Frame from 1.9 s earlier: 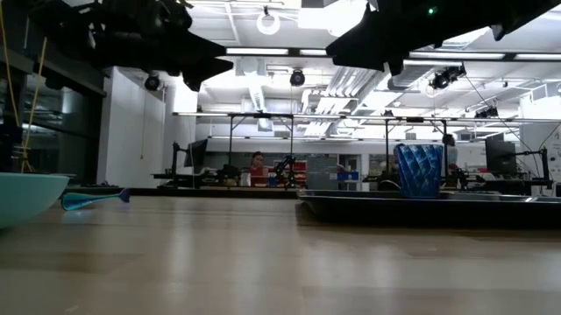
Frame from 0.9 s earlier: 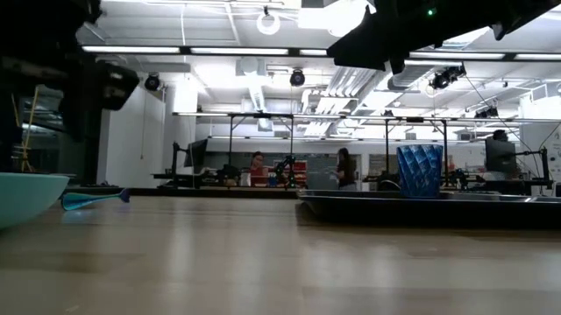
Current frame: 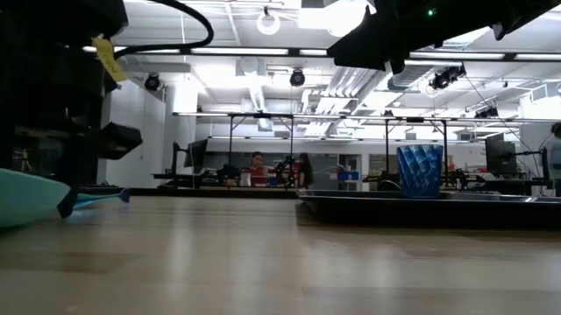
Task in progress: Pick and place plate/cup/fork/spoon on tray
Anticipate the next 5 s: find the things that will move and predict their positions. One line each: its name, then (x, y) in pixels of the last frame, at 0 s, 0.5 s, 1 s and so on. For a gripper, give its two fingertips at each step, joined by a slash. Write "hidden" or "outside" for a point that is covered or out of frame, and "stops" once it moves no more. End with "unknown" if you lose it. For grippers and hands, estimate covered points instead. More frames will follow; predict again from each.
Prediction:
teal plate: (14, 196) (9, 171) (141, 151) (274, 130) (361, 136) (374, 163) (378, 167) (379, 176) (381, 182) (383, 188) (384, 190)
left gripper: (64, 217)/(28, 199) (32, 186)/(25, 173) (140, 154)/(136, 147) (248, 122)/(248, 121) (317, 123)/(320, 124) (325, 152)/(328, 154) (327, 154)/(331, 154) (306, 146)/(314, 143) (254, 122)/(263, 119) (203, 99)/(211, 94) (145, 135)/(156, 131)

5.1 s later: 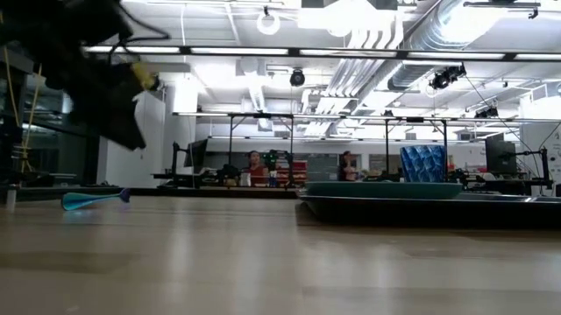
iridescent blue fork: (96, 199) (96, 199) (96, 199) (111, 182) (127, 166) (138, 149) (142, 131) (155, 119) (180, 116) (205, 116) (219, 120)
left gripper: (132, 150)/(145, 147) (113, 176)/(130, 172) (111, 193)/(127, 193) (133, 180)/(145, 179) (155, 166)/(162, 165) (170, 151)/(174, 148) (174, 131)/(179, 128) (185, 120)/(189, 116) (207, 119)/(210, 116) (224, 123)/(225, 120) (233, 122)/(235, 118)
right gripper: outside outside outside outside outside outside outside outside outside (316, 58)/(325, 78) (293, 102)/(303, 124)

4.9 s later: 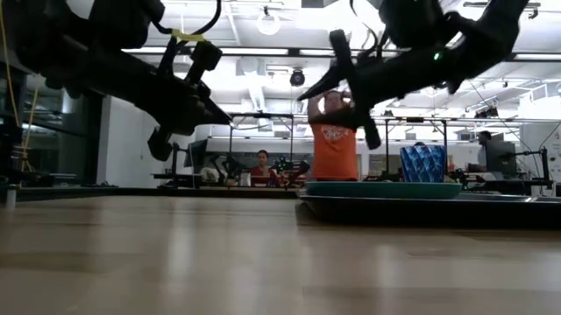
left gripper: (231, 123)/(233, 120) (242, 116)/(243, 111) (239, 116)/(240, 113) (237, 117)/(238, 114) (237, 118)/(238, 114) stops
right gripper: (297, 100)/(308, 122) (277, 112)/(286, 134) (271, 110)/(279, 132) (265, 107)/(274, 129) (265, 100)/(273, 123) (265, 97)/(273, 119) (265, 97)/(273, 120) (265, 98)/(273, 120) (265, 98)/(273, 119) (264, 96)/(273, 116) (263, 95)/(272, 114)

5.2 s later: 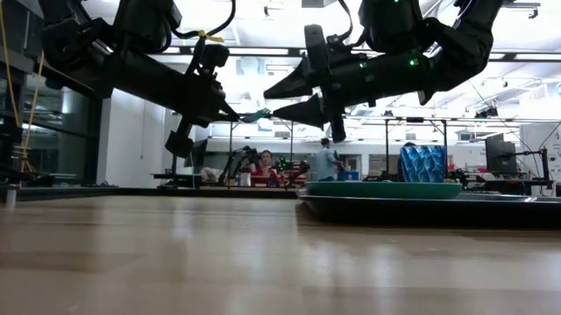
iridescent blue fork: (224, 114) (224, 114) (224, 116) (225, 116) (226, 116) (228, 116) (275, 108) (321, 99) (368, 91) (361, 91) (340, 54)
left gripper: (238, 122)/(239, 117) (238, 122)/(239, 118) (240, 124)/(242, 121) (243, 124)/(245, 120) (246, 124)/(248, 120) (249, 124)/(252, 120) (227, 87)/(229, 82) (205, 49)/(207, 45) (182, 11)/(185, 7) (181, 18)/(180, 11) (188, 55)/(186, 44)
right gripper: (263, 95)/(272, 114) (263, 94)/(272, 107) (259, 91)/(255, 106) (259, 98)/(257, 110) (258, 106)/(260, 114) (258, 113)/(262, 118) (311, 97)/(315, 103) (365, 81)/(368, 87) (418, 66)/(421, 72) (421, 63)/(422, 69) (399, 43)/(401, 49)

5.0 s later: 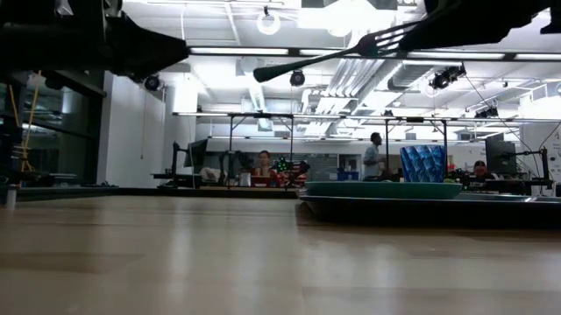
iridescent blue fork: (340, 54) (375, 138) (405, 157) (412, 167) (420, 178) (425, 185) (425, 186) (426, 187) (425, 189) hidden hidden
left gripper: (188, 55)/(186, 44) (193, 58)/(186, 39) (195, 60)/(190, 44) (196, 63)/(191, 47) (197, 66)/(192, 50) (198, 66)/(193, 50) (199, 64)/(194, 47) (199, 62)/(194, 44) (199, 63)/(196, 47) (199, 64)/(196, 49) (198, 65)/(197, 53)
right gripper: (399, 43)/(401, 49) (450, 110)/(454, 116) (477, 123)/(482, 128) (481, 141)/(488, 146) (484, 160)/(494, 163) (487, 172)/(498, 175) (489, 174)/(502, 178) (491, 177)/(506, 181) (485, 176)/(499, 182) (467, 174)/(496, 183) (461, 160)/(492, 168)

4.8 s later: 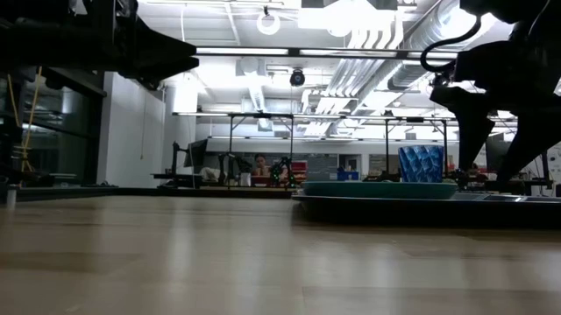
left gripper: (199, 64)/(196, 49) (197, 67)/(198, 58) (196, 73)/(198, 62) (179, 70)/(180, 62) (163, 67)/(163, 60) (146, 71)/(144, 64) (140, 72)/(139, 65) stops
right gripper: (463, 173)/(500, 184) (459, 140)/(479, 145) (441, 117)/(445, 122) (430, 99)/(434, 104) (421, 84)/(424, 90) (423, 83)/(426, 89) (425, 64)/(428, 69) (427, 60)/(429, 66) (433, 64)/(435, 70) (441, 71)/(444, 77) (441, 66)/(443, 74)

